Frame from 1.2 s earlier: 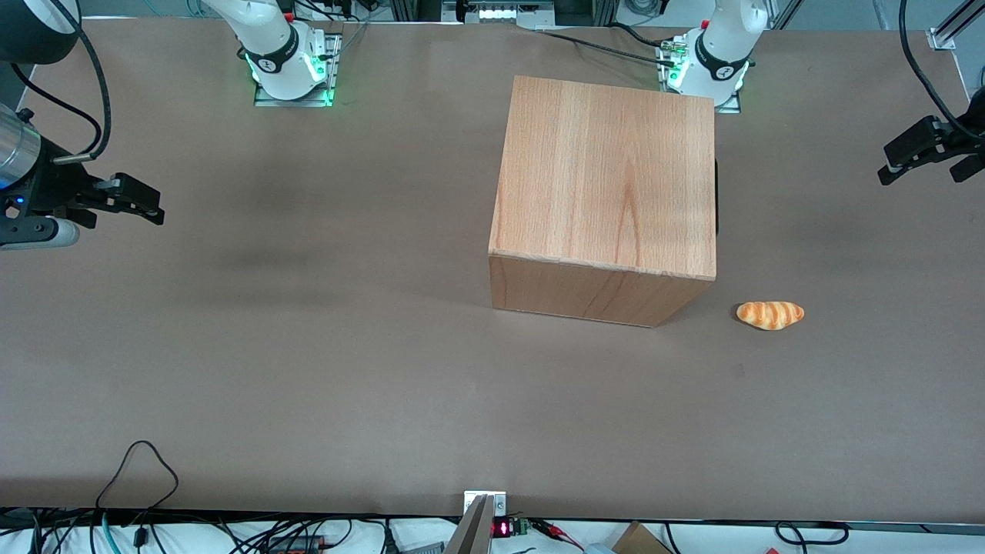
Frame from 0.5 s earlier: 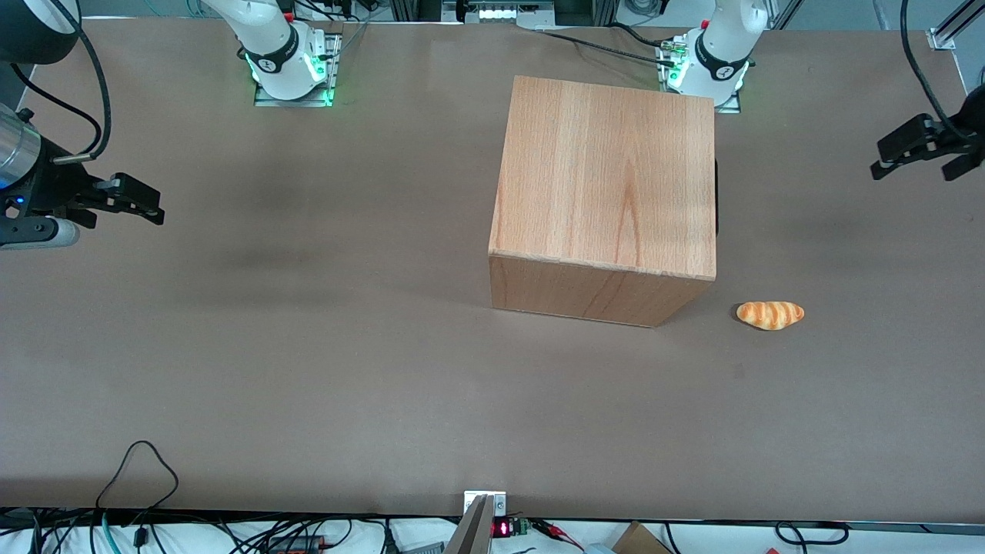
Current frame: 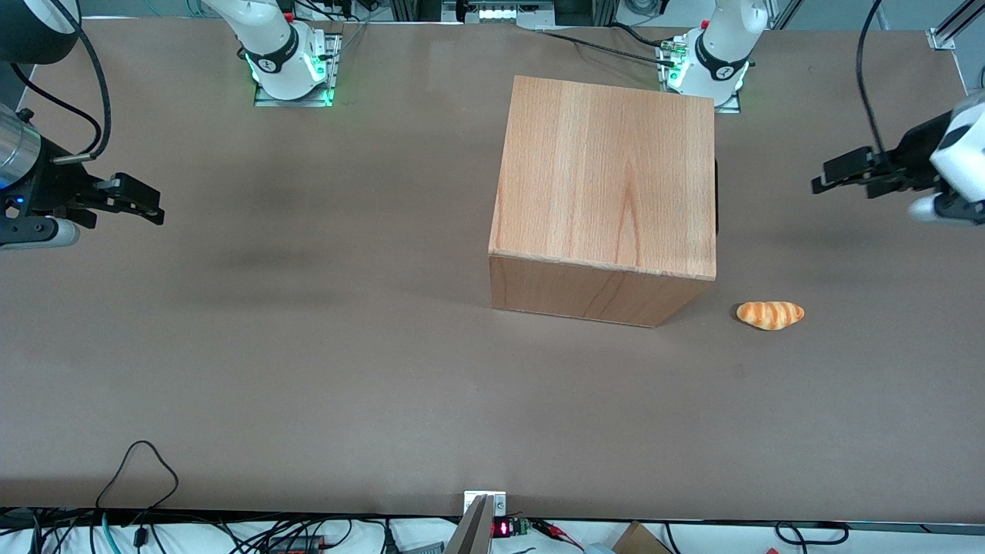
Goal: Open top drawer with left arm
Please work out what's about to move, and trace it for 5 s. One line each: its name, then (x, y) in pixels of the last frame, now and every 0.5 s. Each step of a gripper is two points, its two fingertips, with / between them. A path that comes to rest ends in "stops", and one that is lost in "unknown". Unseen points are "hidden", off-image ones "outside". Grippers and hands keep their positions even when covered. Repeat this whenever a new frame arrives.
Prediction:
wooden top drawer with black handle: (619, 202) (619, 202) (619, 202) (619, 202) (619, 202) (619, 202) (622, 202) (625, 202) (640, 204) (657, 205) (681, 207)
right gripper: (813, 189)/(823, 172) (760, 206)/(771, 194) (727, 206)/(734, 195) (715, 203)/(723, 192) (708, 202)/(716, 191) (708, 200)/(714, 192) (711, 201)/(717, 193) (714, 202)/(720, 194) (730, 204)/(736, 196) (746, 205)/(752, 198) (773, 206)/(779, 199)

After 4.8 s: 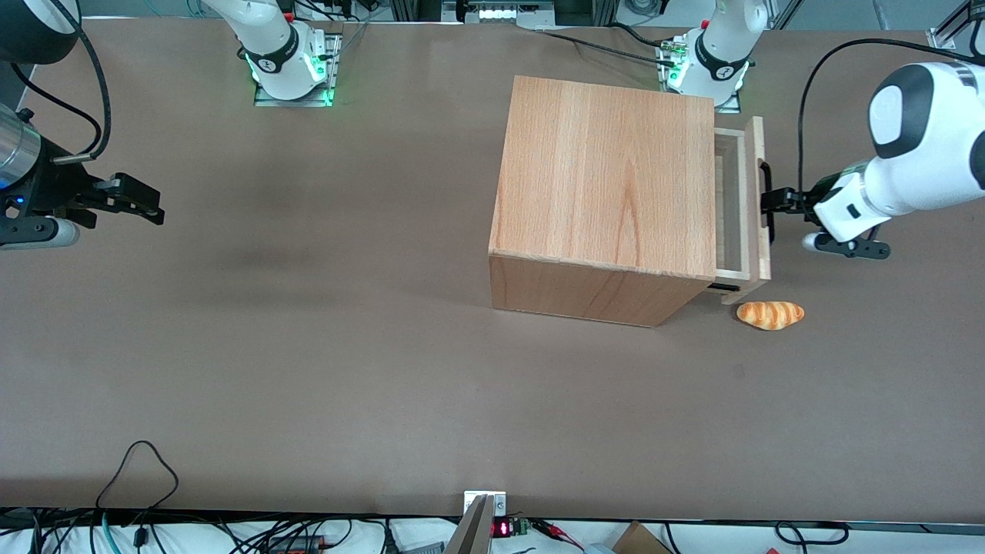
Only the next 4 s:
wooden top drawer with black handle: (668, 206) (704, 209) (720, 211) stops
right gripper: (759, 206)/(765, 198) (796, 206)/(803, 200) (813, 206)/(820, 200) (830, 213)/(839, 201) (865, 209)/(873, 192) (874, 203)/(881, 181) (867, 195)/(874, 169) (862, 184)/(868, 157) (869, 174)/(876, 146)

